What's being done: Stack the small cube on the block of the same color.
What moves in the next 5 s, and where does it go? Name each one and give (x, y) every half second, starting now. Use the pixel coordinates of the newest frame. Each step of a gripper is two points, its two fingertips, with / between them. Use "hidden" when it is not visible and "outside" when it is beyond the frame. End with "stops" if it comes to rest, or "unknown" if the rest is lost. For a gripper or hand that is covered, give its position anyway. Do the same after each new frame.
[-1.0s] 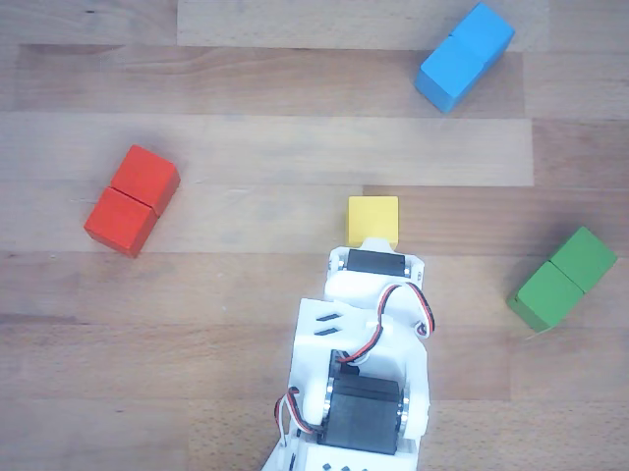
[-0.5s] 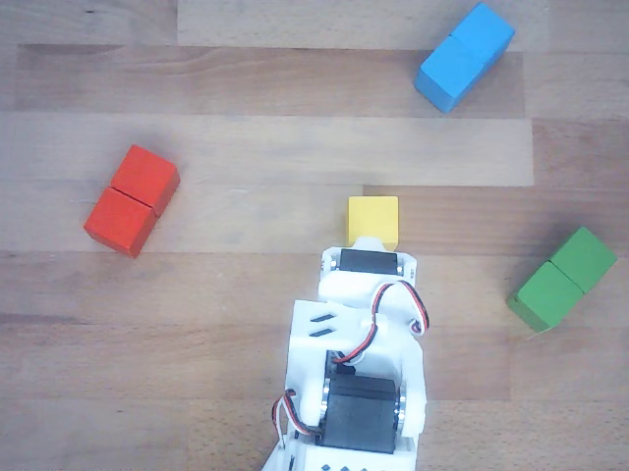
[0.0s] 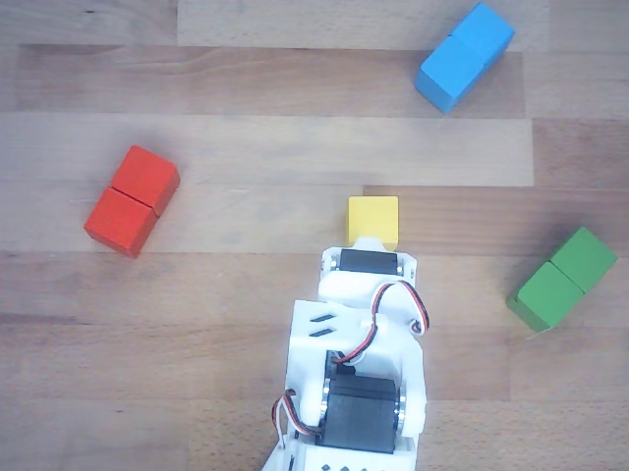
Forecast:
white robot gripper: (369, 237)/(368, 244) (369, 237)/(368, 244) (370, 233)/(369, 240) (376, 207)/(375, 215) (391, 150)/(390, 159) (399, 96)/(398, 106) (395, 149)/(394, 159) (455, 163)/(452, 172) (430, 167)/(427, 176) (377, 153)/(377, 162) (412, 155)/(410, 164)

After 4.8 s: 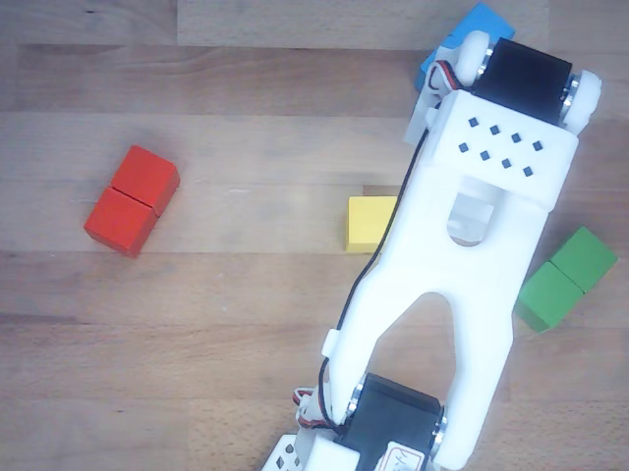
white robot gripper: (469, 161)/(466, 170) (326, 145)/(327, 155) (366, 145)/(366, 155) (358, 170)/(358, 179) (344, 195)/(344, 204) (355, 198)/(354, 206) (365, 201)/(365, 208) (360, 216)/(359, 223) (350, 234)/(350, 241) (350, 241)/(350, 248) (350, 241)/(350, 248)

